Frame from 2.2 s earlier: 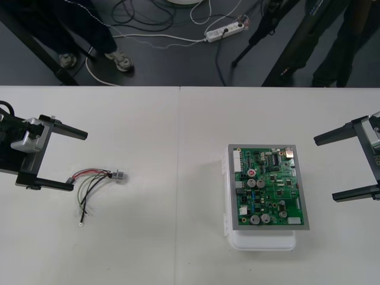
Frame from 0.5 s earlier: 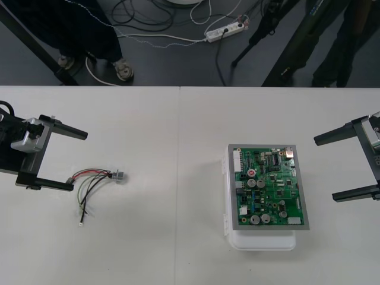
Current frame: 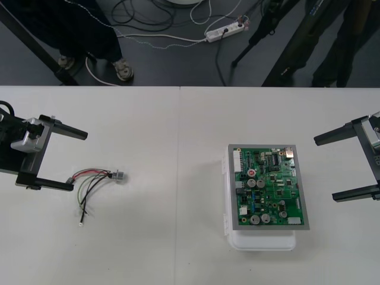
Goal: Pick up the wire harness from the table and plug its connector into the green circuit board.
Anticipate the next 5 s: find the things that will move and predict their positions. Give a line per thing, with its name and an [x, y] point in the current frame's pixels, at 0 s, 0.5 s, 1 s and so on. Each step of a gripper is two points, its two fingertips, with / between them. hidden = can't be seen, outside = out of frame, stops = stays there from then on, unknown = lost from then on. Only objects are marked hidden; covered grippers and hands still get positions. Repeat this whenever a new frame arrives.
robot's left gripper: [69, 187]/[83, 142] [68, 199]/[82, 154] [68, 197]/[81, 153] [69, 177]/[86, 134] [67, 165]/[93, 130] [71, 161]/[102, 145] [78, 150]/[102, 158] [96, 141]/[108, 168] [115, 134]/[117, 170] [111, 140]/[105, 175] [115, 147]/[106, 180]
robot's right gripper: [331, 192]/[315, 143] [331, 192]/[315, 143] [327, 193]/[312, 145] [322, 193]/[307, 145] [293, 192]/[282, 143] [279, 188]/[270, 138] [271, 182]/[265, 131] [272, 176]/[270, 124] [272, 158]/[269, 110] [279, 154]/[274, 104] [286, 154]/[280, 105]

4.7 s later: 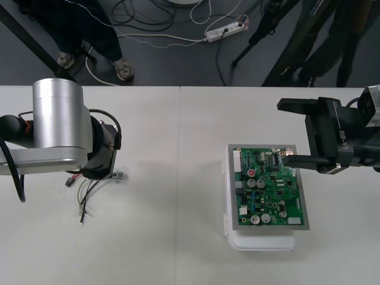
multicolored wire harness: [93, 186] [93, 186] [93, 186] [93, 186] [93, 186] [93, 186] [93, 187] [93, 187] [96, 183] [104, 179] [111, 175]
robot's left gripper: [109, 143]/[101, 177] [119, 146]/[111, 178] [116, 153]/[108, 185] [115, 163]/[108, 193] [117, 165]/[112, 195] [114, 167]/[108, 197] [115, 171]/[110, 193] [115, 176]/[112, 187] [120, 169]/[119, 180] [124, 165]/[124, 177] [124, 155]/[127, 166]

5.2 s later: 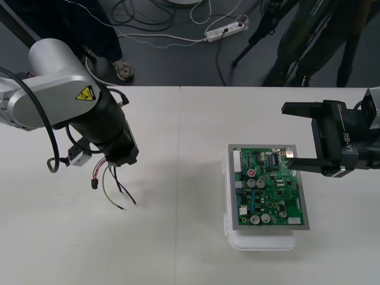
multicolored wire harness: [114, 174] [121, 184] [129, 195] [142, 200] [160, 204] [181, 192] [197, 169] [200, 167] [201, 161] [199, 153] [193, 158]
robot's left gripper: [125, 153]/[129, 163] [128, 158]/[133, 166] [133, 166]/[138, 171] [124, 172]/[131, 168] [141, 176]/[148, 165] [156, 180]/[162, 165] [168, 173]/[172, 153] [173, 185]/[176, 166] [180, 196]/[182, 177] [182, 199]/[185, 182] [175, 207]/[180, 193]
robot's right gripper: [288, 157]/[282, 108] [288, 157]/[282, 108] [288, 157]/[282, 108] [288, 157]/[282, 109] [288, 157]/[282, 109] [288, 157]/[282, 110] [289, 157]/[281, 109] [290, 158]/[278, 112] [289, 165]/[272, 116] [287, 174]/[266, 120] [283, 158]/[262, 110]

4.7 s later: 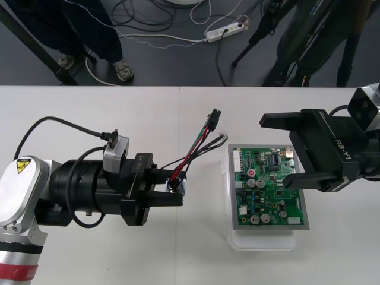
multicolored wire harness: [194, 153] [193, 161] [206, 181] [214, 195] [214, 200] [214, 203] [216, 204] [216, 205] [217, 207] stops
robot's left gripper: [179, 201]/[182, 184] [177, 212]/[182, 198] [182, 235]/[189, 222] [190, 257]/[199, 243] [186, 259]/[195, 247] [185, 259]/[195, 247] [187, 263]/[197, 250] stops
robot's right gripper: [284, 175]/[262, 121] [282, 146]/[262, 102] [279, 140]/[261, 99] [280, 141]/[261, 100] [284, 164]/[255, 121] [276, 176]/[245, 131] [273, 193]/[237, 145] [276, 209]/[234, 155] [274, 205]/[237, 159] [256, 183]/[251, 177] [256, 183]/[251, 177]

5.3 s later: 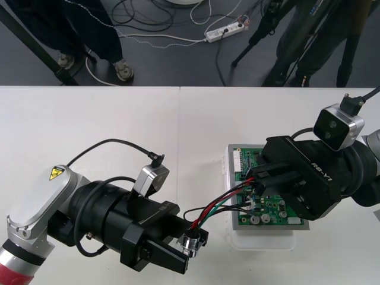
multicolored wire harness: [218, 209] [221, 207] [217, 202] [213, 197] [215, 194] [220, 185] [216, 167] [220, 156] [212, 158] [211, 156] [211, 154]
robot's left gripper: [182, 269]/[201, 245] [176, 276]/[204, 241] [170, 261]/[197, 227] [158, 241]/[184, 209] [143, 218]/[169, 184] [141, 209]/[168, 164] [165, 194]/[184, 146] [177, 184]/[187, 132] [181, 173]/[189, 119] [183, 173]/[191, 117] [186, 180]/[195, 123]
robot's right gripper: [256, 183]/[251, 177] [256, 183]/[251, 177] [256, 184]/[251, 177] [255, 185]/[250, 178] [255, 184]/[250, 178] [257, 179]/[253, 173] [231, 154]/[229, 148] [235, 143]/[235, 136] [223, 146]/[224, 138] [223, 140]/[223, 133] [222, 138]/[223, 130]

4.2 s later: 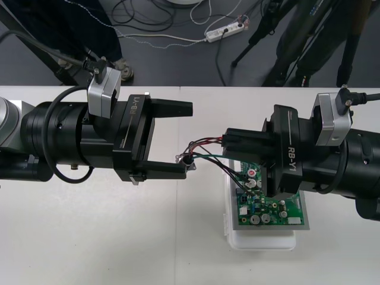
robot's left gripper: [182, 172]/[190, 117] [184, 175]/[192, 119] [188, 180]/[197, 122] [197, 177]/[205, 117] [208, 177]/[215, 116] [214, 180]/[221, 119] [216, 163]/[219, 132] [218, 143]/[218, 139] stops
robot's right gripper: [224, 143]/[224, 136] [222, 138]/[223, 131] [222, 138]/[223, 130] [222, 137]/[223, 130] [222, 137]/[223, 130] [222, 137]/[223, 130] [222, 137]/[223, 130] [223, 137]/[224, 129] [223, 139]/[224, 127] [219, 166]/[228, 102] [220, 165]/[229, 101]

